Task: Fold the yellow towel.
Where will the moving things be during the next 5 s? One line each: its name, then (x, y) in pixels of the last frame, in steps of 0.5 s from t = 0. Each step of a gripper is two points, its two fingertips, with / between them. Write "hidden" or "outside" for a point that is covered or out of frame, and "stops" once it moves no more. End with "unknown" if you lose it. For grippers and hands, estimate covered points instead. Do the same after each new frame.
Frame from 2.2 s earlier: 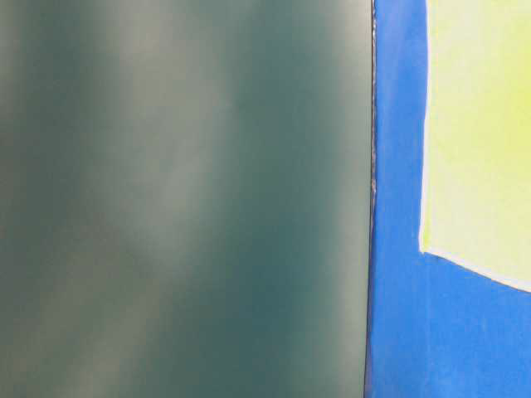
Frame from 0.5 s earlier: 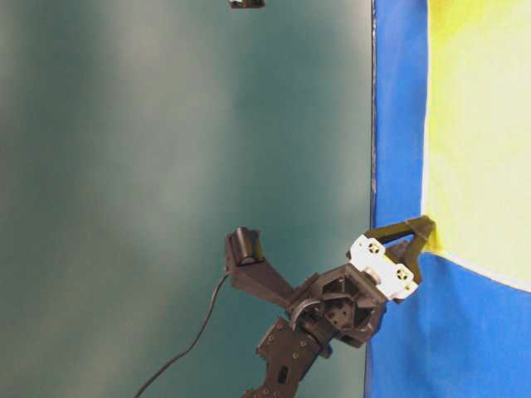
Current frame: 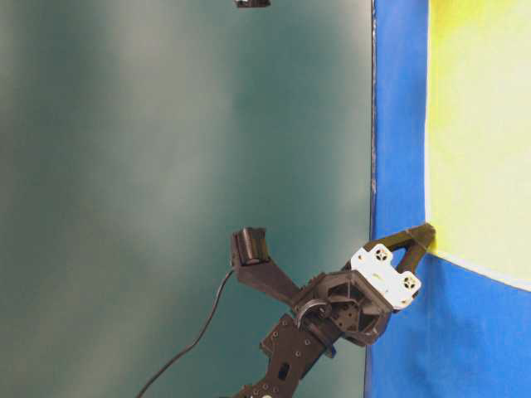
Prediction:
yellow towel: (481, 133) (474, 133) (466, 133) (483, 135) (505, 141) (511, 145) (511, 145) (511, 145) (511, 145) (506, 150) (498, 158)
robot's left gripper: (407, 221)/(412, 216) (385, 214)/(388, 211) (370, 206)/(374, 202) (408, 214)/(414, 213) (500, 236)/(511, 240) (521, 242)/outside (476, 220)/outside (404, 201)/(446, 205) (456, 200)/(500, 195) (468, 199)/(502, 195) (492, 207)/(500, 206)

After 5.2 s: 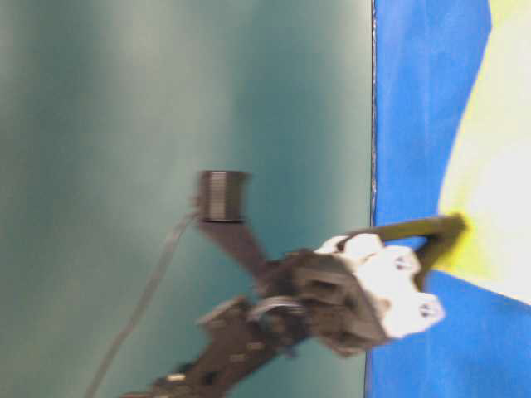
yellow towel: (495, 162) (433, 147) (396, 120) (393, 77) (390, 34) (426, 48) (462, 63) (489, 80) (477, 106) (467, 133) (471, 137)
robot's left gripper: (448, 203)/(456, 202) (277, 196)/(280, 196) (274, 192)/(277, 193) (281, 42)/(285, 39) outside outside outside (496, 48)/(507, 42) (498, 59)/outside (427, 181)/(472, 181) (276, 293)/(281, 312)
robot's right gripper: outside outside outside (278, 26)/(275, 20) (277, 84)/(273, 76) (274, 15)/(271, 8) (310, 50)/(305, 43) (344, 163)/(338, 156) (350, 165)/(343, 156) (332, 163)/(315, 141) (252, 86)/(245, 71)

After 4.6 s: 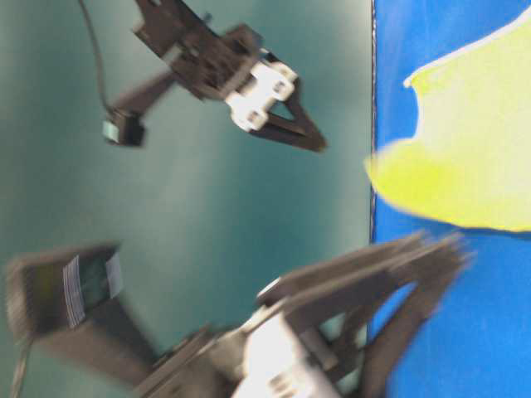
yellow towel: (468, 139) (471, 137) (475, 134) (475, 134) (475, 134) (475, 135) (476, 135) (464, 126) (452, 116) (448, 108) (474, 101)
robot's left gripper: (383, 209)/(414, 218) (258, 305)/(261, 323) (227, 322)/(230, 335) (229, 301)/(233, 306) (317, 219)/(333, 198) (382, 192)/(404, 167) (401, 193)/(413, 181) (403, 185)/(409, 181) (351, 165)/(356, 160) (364, 164)/(370, 160) (465, 171)/(477, 172)
robot's right gripper: (307, 155)/(293, 133) (246, 63)/(242, 50) outside outside (340, 76)/(325, 60) (410, 105)/(385, 88) (429, 99)/(414, 90) (427, 92)/(417, 85) (364, 73)/(356, 66) (367, 50)/(359, 44) (433, 6)/(422, 8)

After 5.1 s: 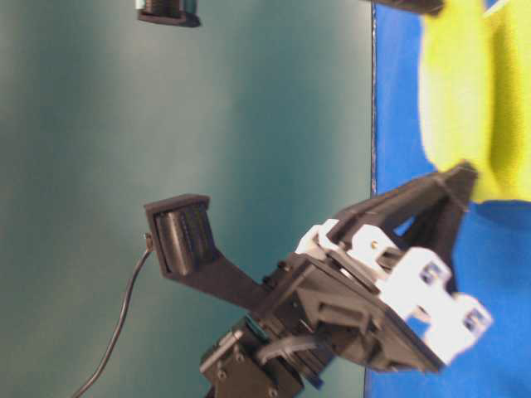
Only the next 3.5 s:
yellow towel: (480, 99) (488, 99) (495, 98) stops
robot's left gripper: (483, 172)/(497, 173) outside (520, 163)/outside (370, 199)/(404, 213) (244, 331)/(261, 362) outside outside outside
robot's right gripper: outside/(444, 0) outside outside/(482, 3) outside/(358, 23) outside outside outside outside

